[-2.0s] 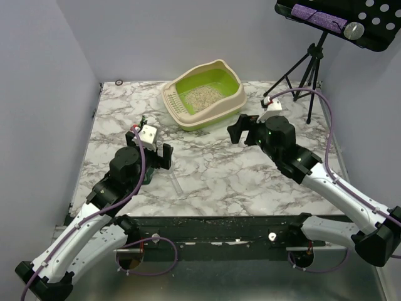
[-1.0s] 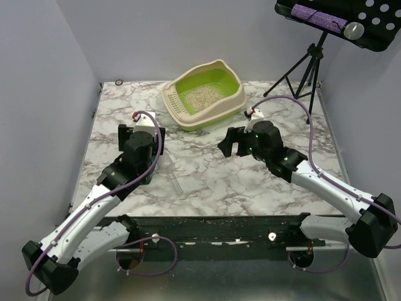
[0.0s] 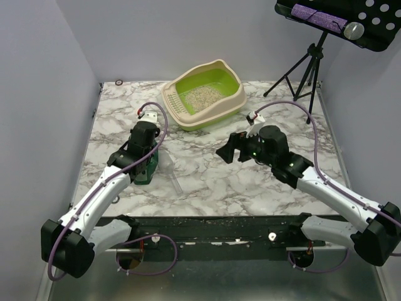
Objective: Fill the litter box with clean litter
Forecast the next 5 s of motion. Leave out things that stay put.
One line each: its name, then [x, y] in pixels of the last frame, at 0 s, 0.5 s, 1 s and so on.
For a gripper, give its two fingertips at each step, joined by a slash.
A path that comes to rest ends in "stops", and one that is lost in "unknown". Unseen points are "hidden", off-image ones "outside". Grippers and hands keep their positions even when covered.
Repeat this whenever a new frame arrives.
green litter bag: [145, 157] [167, 157] [199, 166] [201, 174] stops
clear plastic scoop: [170, 172] [181, 172] [198, 191] [200, 201] stops
black bag clip: hidden [184, 135] [217, 148] [217, 154] [216, 152] [216, 160] [216, 160] [223, 152] [246, 136] [267, 138] [265, 150]
robot's left gripper: [143, 144]/[143, 144] [171, 151]/[171, 151] [200, 159]/[200, 159] [188, 153]/[194, 160] [167, 140]/[180, 147] [163, 137]/[177, 144] [163, 137]/[178, 144] [164, 138]/[179, 145] [165, 138]/[180, 146] [160, 138]/[175, 144] [159, 138]/[175, 145]
robot's right gripper: [217, 151]/[233, 146] [222, 154]/[239, 149] [231, 153]/[250, 148] [220, 159]/[233, 143] [218, 160]/[222, 135] [220, 165]/[220, 142] [220, 166]/[220, 149] [227, 155]/[227, 155] [258, 122]/[258, 122] [270, 137]/[270, 137] [263, 144]/[272, 146]

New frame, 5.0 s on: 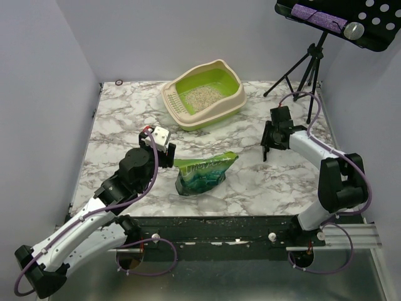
green litter bag: [202, 174] [202, 174] [202, 174] [202, 174] [202, 174] [202, 171] [199, 162] [200, 163] [200, 164] [199, 165] [196, 160]
robot's left gripper: [159, 138]/[175, 145] [150, 138]/[171, 140] [155, 153]/[173, 148] [171, 172]/[181, 158] [173, 164]/[182, 151] [180, 155]/[181, 154] [179, 134]/[179, 134] [188, 139]/[188, 139] [189, 145]/[189, 145] [186, 146]/[186, 146] [148, 124]/[163, 131]
robot's right gripper: [263, 144]/[272, 146] [257, 133]/[272, 137] [243, 136]/[258, 138] [242, 138]/[257, 139] [240, 140]/[254, 141] [238, 142]/[252, 142] [233, 134]/[248, 131] [224, 131]/[229, 112] [213, 156]/[207, 138] [198, 153]/[198, 153] [191, 140]/[191, 140]

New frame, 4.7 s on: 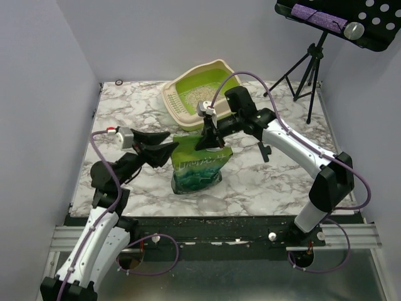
green litter bag: [198, 164] [195, 157] [192, 150] [190, 150] [190, 151] [190, 151] [190, 151] [191, 152] [191, 152] [195, 152] [198, 152]
robot's left gripper: [170, 132]/[178, 140] [147, 125]/[161, 130] [146, 126]/[161, 130] [147, 126]/[162, 130] [148, 126]/[163, 131] [150, 126]/[164, 131] [150, 126]/[164, 130] [151, 126]/[165, 130] [152, 127]/[166, 131] [154, 127]/[167, 132] [158, 128]/[170, 133]
robot's right gripper: [195, 148]/[195, 148] [187, 139]/[187, 139] [185, 133]/[185, 133] [179, 134]/[182, 125] [205, 130]/[215, 111] [208, 141]/[214, 122] [205, 144]/[210, 126] [204, 150]/[206, 132] [200, 153]/[201, 148] [210, 134]/[210, 134] [215, 132]/[215, 131]

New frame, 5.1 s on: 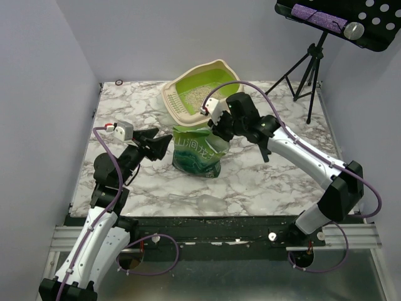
robot's left gripper: [158, 128]/[171, 133] [159, 128]/[171, 134] [158, 128]/[171, 134] [158, 128]/[170, 134] [158, 128]/[171, 134] [159, 129]/[171, 134] [160, 128]/[172, 133] [146, 139]/[161, 142] [134, 144]/[150, 145] [130, 144]/[147, 144] [128, 144]/[145, 144]
robot's right gripper: [214, 133]/[215, 130] [219, 128]/[219, 128] [216, 143]/[216, 143] [213, 149]/[213, 149] [202, 159]/[206, 147] [204, 155]/[209, 142] [216, 164]/[220, 146] [196, 213]/[196, 197] [181, 208]/[183, 193] [174, 205]/[176, 190] [176, 200]/[177, 196]

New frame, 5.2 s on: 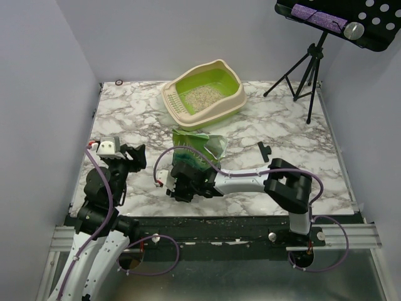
clear plastic scoop: hidden [205, 179] [227, 177] [232, 179] [209, 174] [201, 175] [192, 177] [197, 181] [187, 175] [188, 172] [196, 172]
robot's left gripper: [127, 144]/[144, 144] [134, 137]/[150, 139] [170, 131]/[178, 139] [185, 137]/[179, 143] [183, 147]/[172, 157] [183, 150]/[172, 160] [182, 152]/[171, 163] [182, 154]/[173, 163] [181, 156]/[172, 165] [179, 161]/[176, 164] [174, 172]/[174, 172]
robot's right gripper: [177, 199]/[177, 195] [173, 169]/[174, 163] [210, 185]/[208, 176] [230, 201]/[226, 192] [212, 200]/[208, 192] [208, 202]/[203, 193] [193, 201]/[187, 193] [207, 205]/[202, 197] [194, 195]/[188, 187] [191, 183]/[185, 175] [203, 177]/[195, 164]

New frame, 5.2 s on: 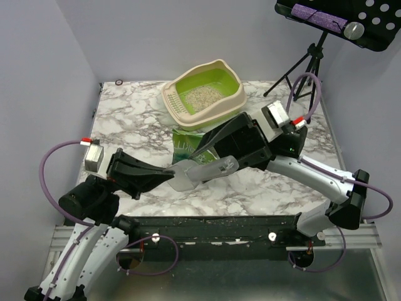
clear plastic scoop: [199, 172] [211, 148] [203, 135] [207, 157] [212, 173] [212, 178] [212, 178] [212, 178] [211, 176] [217, 168] [227, 157]
robot's left gripper: [174, 170]/[174, 170] [182, 152]/[182, 152] [178, 143]/[178, 143] [182, 163]/[182, 163] [187, 177]/[187, 177] [187, 179]/[187, 179] [188, 178]/[188, 178] [188, 178]/[188, 178] [188, 177]/[188, 177] [178, 156]/[188, 171] [182, 126]/[194, 142]
robot's right gripper: [204, 179]/[191, 157] [222, 167]/[212, 141] [219, 146]/[227, 132] [238, 166]/[247, 152] [240, 177]/[245, 161] [232, 178]/[233, 167] [231, 177]/[231, 168] [231, 176]/[231, 171] [230, 177]/[230, 173] [234, 171]/[235, 168] [249, 165]/[251, 160]

